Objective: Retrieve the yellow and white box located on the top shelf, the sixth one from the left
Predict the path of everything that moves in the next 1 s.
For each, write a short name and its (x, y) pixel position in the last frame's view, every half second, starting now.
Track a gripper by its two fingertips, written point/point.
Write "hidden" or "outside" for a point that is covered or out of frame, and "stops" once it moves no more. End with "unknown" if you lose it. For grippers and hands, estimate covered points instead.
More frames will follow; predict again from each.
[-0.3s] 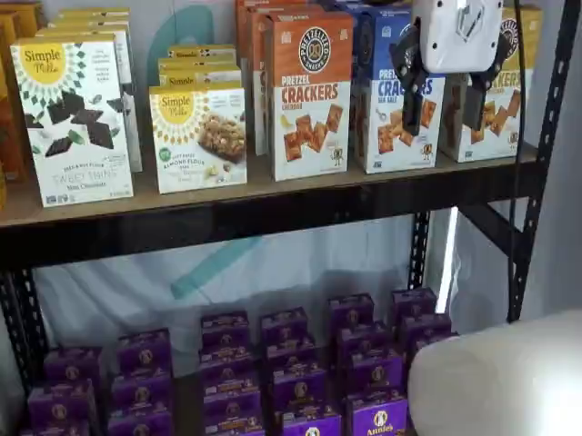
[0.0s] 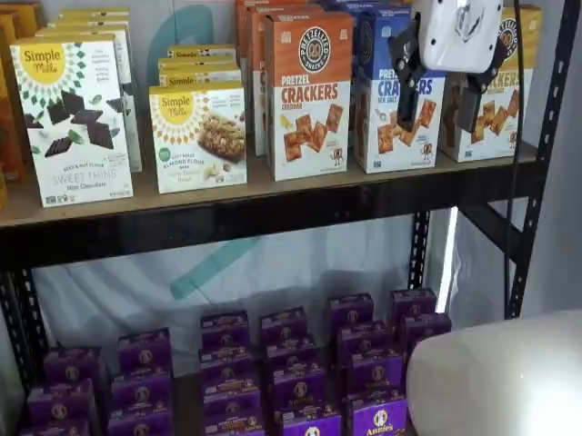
white gripper with black fingers: (405, 129)/(466, 131) (412, 132)/(472, 125) (422, 134)/(478, 119)

